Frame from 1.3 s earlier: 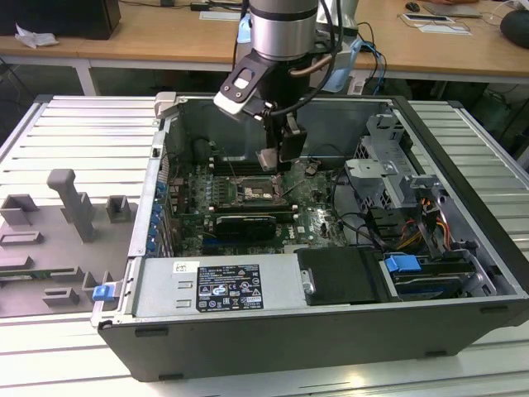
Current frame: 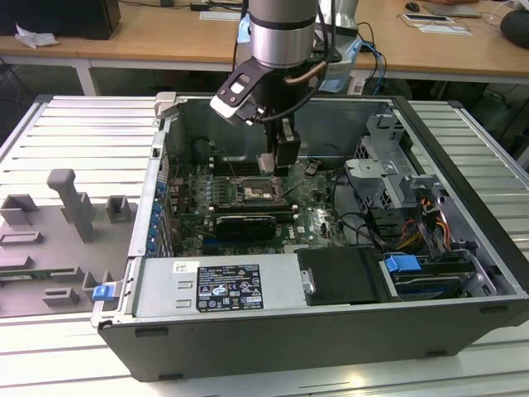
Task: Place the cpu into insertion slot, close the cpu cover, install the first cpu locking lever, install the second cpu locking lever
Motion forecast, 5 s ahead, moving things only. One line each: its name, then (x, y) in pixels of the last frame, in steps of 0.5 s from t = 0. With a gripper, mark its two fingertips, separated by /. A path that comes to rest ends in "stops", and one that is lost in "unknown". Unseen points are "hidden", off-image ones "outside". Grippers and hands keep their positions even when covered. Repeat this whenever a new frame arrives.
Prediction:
silver CPU chip: (272, 163) (271, 166) (270, 170) (269, 173) (268, 176) (268, 178) (267, 180) (267, 182) (267, 184) stops
gripper: (280, 177)/(274, 158) (279, 182)/(274, 163) (276, 187)/(272, 168) (275, 189)/(272, 170) (275, 191)/(271, 172) (274, 193)/(271, 174) (274, 195)/(271, 176) (273, 196)/(270, 178) (273, 197)/(270, 179) stops

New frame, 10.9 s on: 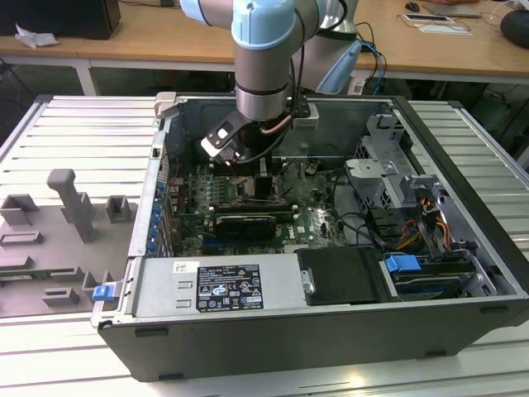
gripper: (261, 202)/(259, 182) (261, 202)/(259, 183) (261, 201)/(259, 184) (261, 202)/(259, 183) (261, 202)/(259, 182) (261, 199)/(259, 179) (261, 192)/(261, 186) (261, 189)/(261, 189) stops

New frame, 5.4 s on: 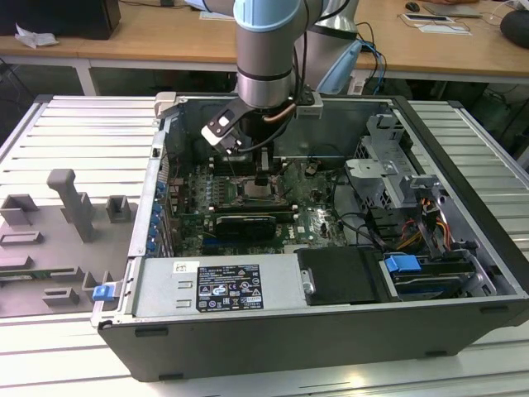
gripper: (261, 185)/(261, 185) (261, 184)/(261, 184) (262, 184)/(262, 183) (262, 182)/(262, 182) (262, 181)/(262, 181) (267, 179)/(267, 179) (268, 168)/(268, 168) (268, 167)/(268, 167) (272, 167)/(272, 167) stops

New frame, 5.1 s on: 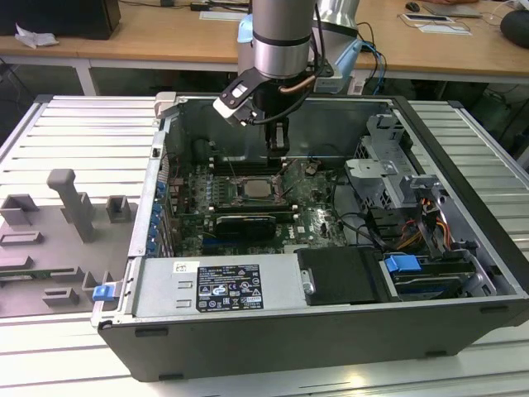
gripper: (273, 168)/(273, 167) (275, 167)/(275, 167) (278, 167)/(278, 167) (282, 168)/(282, 167) (293, 168)/(293, 167) (300, 167)/(300, 167) (307, 167)/(307, 166) (310, 168)/(310, 167) (310, 171)/(310, 170) stops

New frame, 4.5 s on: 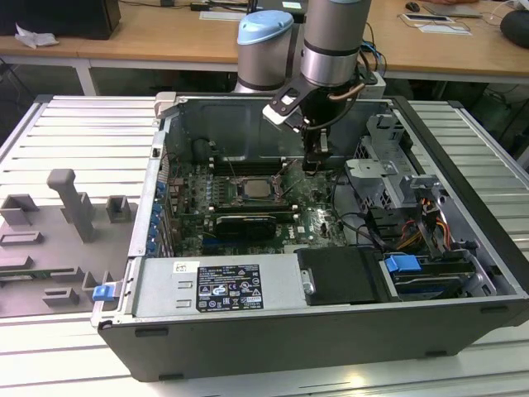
gripper: (309, 171)/(309, 171) (307, 171)/(307, 171) (305, 171)/(305, 171) (302, 171)/(302, 171) (299, 171)/(299, 171) (298, 171)/(298, 171) (296, 171)/(296, 171) (295, 171)/(295, 171) stops

